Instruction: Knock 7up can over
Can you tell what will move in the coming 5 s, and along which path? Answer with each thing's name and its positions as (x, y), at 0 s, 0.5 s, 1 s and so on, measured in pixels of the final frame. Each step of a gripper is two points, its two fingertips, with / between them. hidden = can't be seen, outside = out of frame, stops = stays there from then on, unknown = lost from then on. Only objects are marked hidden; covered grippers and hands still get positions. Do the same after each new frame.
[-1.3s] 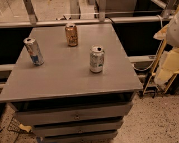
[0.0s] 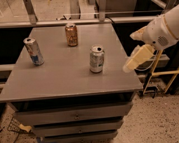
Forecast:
silver and green 7up can: (97, 59) (97, 59) (97, 59) (97, 59) (96, 59) (98, 58) (103, 54) (105, 52) (103, 56) (101, 61) (98, 65)
robot gripper with yellow fingers: (126, 70)/(131, 36) (113, 69)/(120, 38) (105, 68)/(114, 38) (98, 67)/(107, 40) (92, 64)/(99, 43) (91, 60)/(95, 45) (95, 56)/(99, 42) (98, 55)/(100, 41) (96, 63)/(95, 47) (95, 72)/(90, 54) (94, 77)/(86, 60)

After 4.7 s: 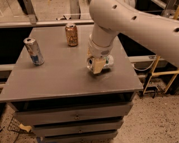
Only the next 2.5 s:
silver and green 7up can: (100, 63) (98, 65) stops
robot gripper with yellow fingers: (96, 73)/(89, 56) (94, 77)/(86, 60) (94, 77)/(86, 60) (96, 78)/(85, 58) (103, 81)/(83, 52) (115, 79)/(96, 47)

